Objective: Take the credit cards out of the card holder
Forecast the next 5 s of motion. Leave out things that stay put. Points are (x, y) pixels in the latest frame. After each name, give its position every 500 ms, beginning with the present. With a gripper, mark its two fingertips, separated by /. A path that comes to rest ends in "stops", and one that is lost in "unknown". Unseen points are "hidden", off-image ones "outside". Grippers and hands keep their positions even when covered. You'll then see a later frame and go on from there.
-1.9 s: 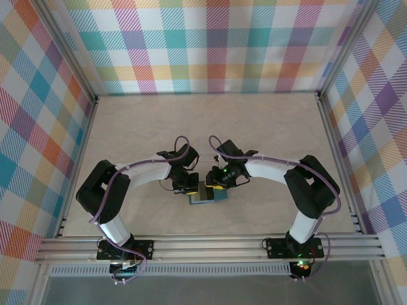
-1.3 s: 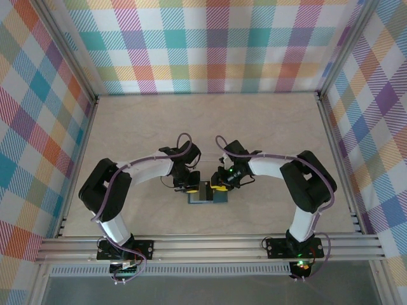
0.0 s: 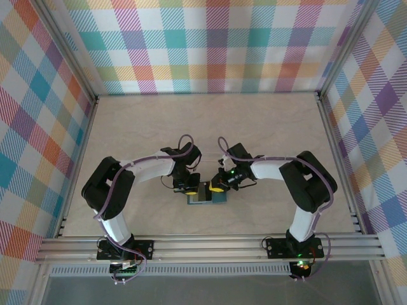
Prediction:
black credit card: (205, 191) (208, 191) (212, 191) (215, 185) (216, 170) (212, 152) (208, 145) (210, 151) stops
robot's left gripper: (194, 193)/(194, 193) (194, 193)/(194, 193) (196, 193)/(196, 193) (193, 192)/(194, 192) (185, 184)/(186, 184) (174, 183)/(176, 182) (169, 183)/(172, 182) stops
robot's right gripper: (211, 189)/(211, 189) (221, 187)/(221, 187) (216, 187)/(217, 187) (218, 186)/(219, 186) (218, 165)/(218, 165) (214, 149)/(214, 149) (208, 143)/(208, 142) (210, 149)/(210, 149) (210, 152)/(210, 147) (210, 147)/(211, 139) (208, 143)/(209, 134)

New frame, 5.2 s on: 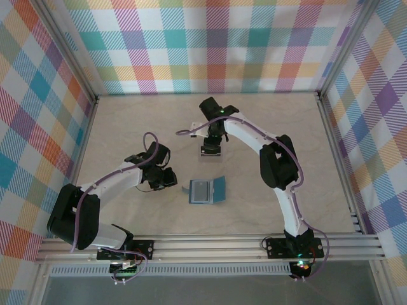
robot's left gripper: (170, 184)/(174, 183) (170, 184)/(174, 183) (171, 185)/(175, 183) (181, 179)/(185, 178) (191, 185)/(191, 185) (188, 193)/(189, 193) stops
robot's right gripper: (209, 145)/(210, 136) (208, 145)/(209, 135) (206, 144)/(208, 134) (200, 138)/(206, 129) (203, 152)/(210, 152) (202, 174)/(205, 175) (196, 189)/(198, 190) (197, 190)/(201, 191) (205, 190)/(215, 191) (214, 189)/(225, 189) (220, 191)/(230, 191)

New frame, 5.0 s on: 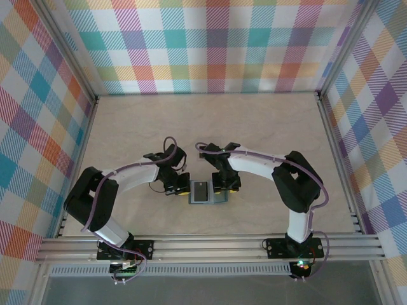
black credit card: (201, 191) (201, 191) (201, 191) (202, 191) (204, 191) (204, 191) (204, 191) (203, 191) (205, 192) (209, 191) (214, 191)
robot's left gripper: (188, 192)/(188, 192) (192, 187)/(192, 187) (193, 190)/(193, 190) (193, 191)/(193, 190) (190, 192)/(190, 192) (199, 192)/(200, 192) stops
robot's right gripper: (220, 192)/(230, 191) (216, 187)/(226, 186) (200, 183)/(206, 184) (202, 190)/(208, 191) (205, 188)/(211, 189) (207, 185)/(213, 187) (208, 190)/(212, 191) (207, 190)/(209, 191) (209, 190)/(209, 190) (220, 191)/(220, 191) (215, 187)/(217, 187)

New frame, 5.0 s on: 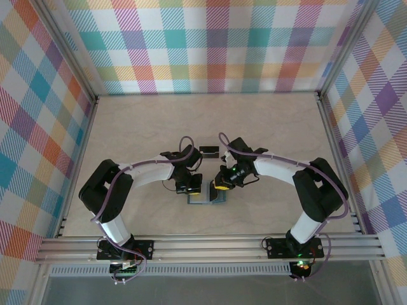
black credit card: (214, 191) (213, 191) (216, 179) (221, 165) (225, 152) (214, 148) (209, 148) stops
robot's left gripper: (198, 193)/(198, 193) (198, 192)/(199, 192) (196, 185)/(196, 185) (188, 180)/(188, 180) (179, 185)/(181, 184) (177, 186)/(179, 185) (176, 187)/(178, 186) (175, 186)/(177, 186) (173, 187)/(175, 186) (175, 187)/(177, 186) (186, 184)/(188, 183)
robot's right gripper: (215, 187)/(217, 187) (217, 187)/(217, 187) (221, 182)/(222, 182) (221, 164)/(221, 164) (218, 148)/(218, 148) (210, 141)/(210, 141) (211, 146)/(211, 146) (210, 148)/(210, 142) (208, 142)/(208, 134) (205, 148)/(205, 140) (203, 136)/(207, 127)

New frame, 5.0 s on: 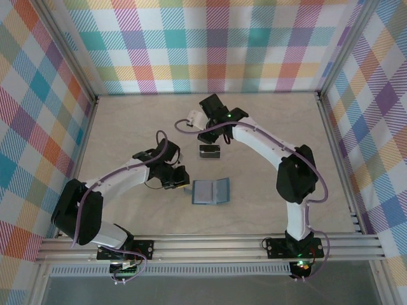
robot's left gripper: (186, 184)/(188, 184) (193, 192)/(194, 191) (191, 194)/(191, 194) (191, 194)/(192, 194) (192, 193)/(192, 193) (192, 191)/(193, 191) (192, 191)/(193, 191) (192, 191)/(193, 191) (190, 192)/(191, 192) (195, 185)/(195, 185) (198, 188)/(198, 188)
robot's right gripper: (203, 136)/(207, 127) (209, 149)/(216, 147) (206, 173)/(210, 174) (197, 186)/(198, 186) (199, 191)/(200, 191) (200, 191)/(203, 192) (208, 191)/(217, 191) (215, 191)/(227, 190) (218, 192)/(229, 191) (222, 189)/(234, 187) (210, 186)/(214, 186)

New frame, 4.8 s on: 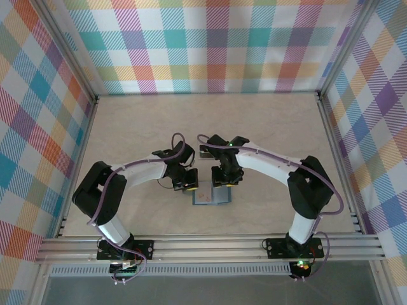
white patterned credit card: (204, 192) (205, 192) (207, 192) (207, 192) (207, 192) (206, 192) (206, 192) (209, 193) (217, 193) (218, 194) (218, 189)
robot's left gripper: (196, 187)/(196, 187) (199, 189)/(199, 189) (199, 189)/(199, 189) (199, 188)/(200, 188) (202, 192)/(202, 192) (203, 192)/(203, 192) (202, 192)/(203, 192) (198, 191)/(199, 191) stops
robot's right gripper: (218, 186)/(227, 185) (207, 191)/(210, 191) (210, 192)/(214, 193) (210, 190)/(215, 191) (211, 191)/(215, 192) (210, 191)/(213, 192) (211, 192)/(211, 192) (214, 192)/(214, 192) (224, 191)/(225, 191) (220, 192)/(222, 193) (220, 190)/(221, 190)

